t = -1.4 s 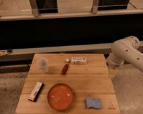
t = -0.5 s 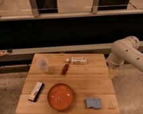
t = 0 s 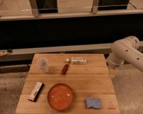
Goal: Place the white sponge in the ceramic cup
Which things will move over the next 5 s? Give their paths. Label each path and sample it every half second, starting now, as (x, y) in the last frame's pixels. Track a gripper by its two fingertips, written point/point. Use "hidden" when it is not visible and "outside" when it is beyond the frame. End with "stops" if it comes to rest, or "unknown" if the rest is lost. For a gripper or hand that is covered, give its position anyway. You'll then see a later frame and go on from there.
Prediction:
robot's right gripper: (111, 82)/(106, 66) (110, 82)/(106, 66) (108, 87)/(102, 70) (105, 91)/(98, 75) (104, 95)/(96, 78) (101, 99)/(92, 83) (99, 103)/(90, 87) (98, 107)/(88, 90) (99, 110)/(88, 94) (99, 112)/(88, 97) (100, 113)/(89, 98)

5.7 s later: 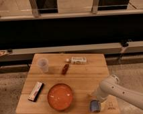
blue sponge: (95, 106) (93, 100) (94, 100) (94, 99) (94, 96) (93, 93) (89, 89) (83, 84) (76, 80) (69, 75) (63, 72)
robot's right gripper: (100, 113)/(90, 100) (97, 109)/(93, 104) (95, 107)/(95, 106) (96, 105)/(95, 104) (95, 103)/(95, 102) (95, 100)/(94, 99) (92, 97)/(91, 95) (86, 91)/(85, 89) (79, 86)/(78, 85) (73, 82)/(72, 81) (67, 78)/(66, 77)

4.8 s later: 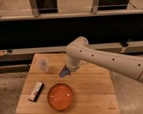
blue sponge: (65, 73) (61, 70) (56, 68) (52, 66) (49, 64) (45, 63) (42, 63) (42, 63) (42, 62) stops
robot's right gripper: (70, 79)/(69, 78) (65, 75)/(64, 74) (60, 73)/(59, 72) (57, 72)/(56, 70) (54, 70)/(53, 69) (50, 69)/(49, 68) (47, 69)/(46, 68) (47, 68)/(46, 67) (46, 67)/(45, 66) stops

